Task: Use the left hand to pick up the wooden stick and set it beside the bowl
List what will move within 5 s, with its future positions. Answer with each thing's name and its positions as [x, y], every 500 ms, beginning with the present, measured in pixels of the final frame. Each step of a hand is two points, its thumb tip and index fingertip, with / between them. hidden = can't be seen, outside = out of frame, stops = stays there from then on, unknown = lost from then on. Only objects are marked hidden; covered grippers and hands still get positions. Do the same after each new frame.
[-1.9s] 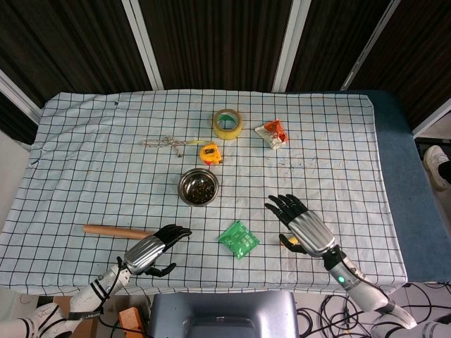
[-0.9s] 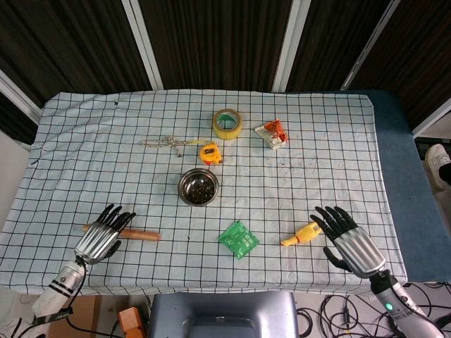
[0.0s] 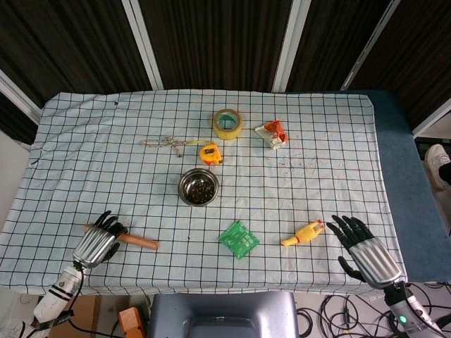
wooden stick: [121, 237] [124, 233] [118, 223] [106, 206] [97, 211] [88, 215] [80, 216] [78, 226] [82, 220] [88, 215] [92, 214]
left robot hand: [118, 244]/[127, 232] [124, 240]/[129, 228] [122, 229]/[126, 219] [108, 213]/[113, 206] [100, 218]/[105, 209] [92, 222]/[98, 212] [93, 221]/[85, 203] [92, 218]/[84, 200] [96, 208]/[97, 194] [104, 214]/[108, 203] [106, 215]/[110, 207]

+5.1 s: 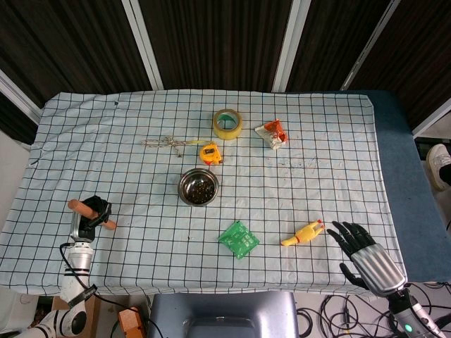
wooden stick: [92, 214] [89, 213] [122, 193] [184, 174] [198, 179] [198, 181] [195, 173] [197, 176] [197, 175] [169, 175] [133, 212]
left robot hand: [106, 215]/[110, 208] [101, 215]/[104, 211] [134, 198]/[137, 193] [197, 181]/[200, 174] [211, 185]/[213, 177] [211, 187]/[212, 180] [209, 178]/[210, 171] [211, 181]/[212, 174] [211, 180]/[212, 173] [181, 184]/[183, 176] [147, 222]/[150, 213]
right robot hand: [340, 263]/[327, 230] [340, 265]/[326, 231] [337, 267]/[323, 233] [339, 265]/[324, 232] [346, 264]/[333, 229] [348, 262]/[335, 227] [349, 261]/[335, 226] [351, 260]/[338, 224] [353, 260]/[340, 224] [349, 264]/[335, 228] [340, 268]/[325, 234]

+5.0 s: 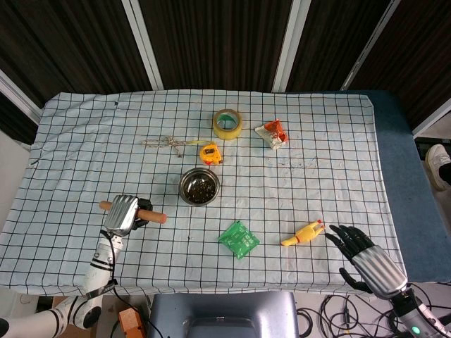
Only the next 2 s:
wooden stick: [133, 212] [149, 218] [154, 219] [166, 200] [171, 193]
left robot hand: [147, 222]/[150, 213] [161, 227]/[163, 218] [166, 228]/[168, 191] [154, 228]/[157, 190] [106, 252]/[109, 214]
right robot hand: [340, 268]/[325, 234] [345, 267]/[330, 232] [344, 268]/[329, 233] [345, 267]/[331, 232] [355, 259]/[345, 224]

